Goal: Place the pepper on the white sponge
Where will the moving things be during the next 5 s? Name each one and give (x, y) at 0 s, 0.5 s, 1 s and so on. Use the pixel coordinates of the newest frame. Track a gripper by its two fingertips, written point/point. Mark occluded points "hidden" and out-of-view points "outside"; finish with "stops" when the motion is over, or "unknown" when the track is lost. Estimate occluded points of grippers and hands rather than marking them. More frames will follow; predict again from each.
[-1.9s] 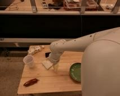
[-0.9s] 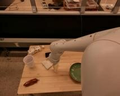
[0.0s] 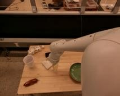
dark red pepper: (31, 83) (31, 83) (31, 83) (31, 83) (31, 83) (31, 83) (30, 81) (31, 79) (35, 78) (44, 76) (52, 75)
robot's right gripper: (54, 70)/(46, 60) (46, 73)/(39, 63) (43, 79)/(36, 68) (40, 83)/(33, 72) (39, 83)/(32, 73) (36, 84)/(31, 76) (34, 81)/(31, 78) (33, 77)/(31, 74) (37, 77)/(35, 73) (47, 75)/(44, 71) (55, 75)/(53, 70)

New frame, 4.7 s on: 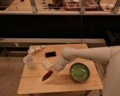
dark red pepper: (47, 76) (55, 75) (54, 74) (52, 68) (50, 63) (49, 60) (48, 60) (47, 61) (47, 61) (46, 62) (46, 63)
robot's right gripper: (50, 75)/(48, 71) (58, 74)/(56, 70) (57, 74)/(56, 69) (55, 69)/(53, 65) (53, 62)/(52, 58) (52, 60)/(51, 56) (51, 61)/(50, 57) (50, 62)/(49, 58) (50, 61)/(49, 57) (49, 62)/(48, 58) (49, 63)/(47, 59)

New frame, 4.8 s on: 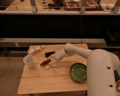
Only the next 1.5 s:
dark red pepper: (46, 63) (46, 63) (46, 63) (48, 61)
robot's right gripper: (49, 63)/(47, 59) (49, 63)/(48, 59) (50, 65)/(47, 56) (51, 66)/(47, 55)

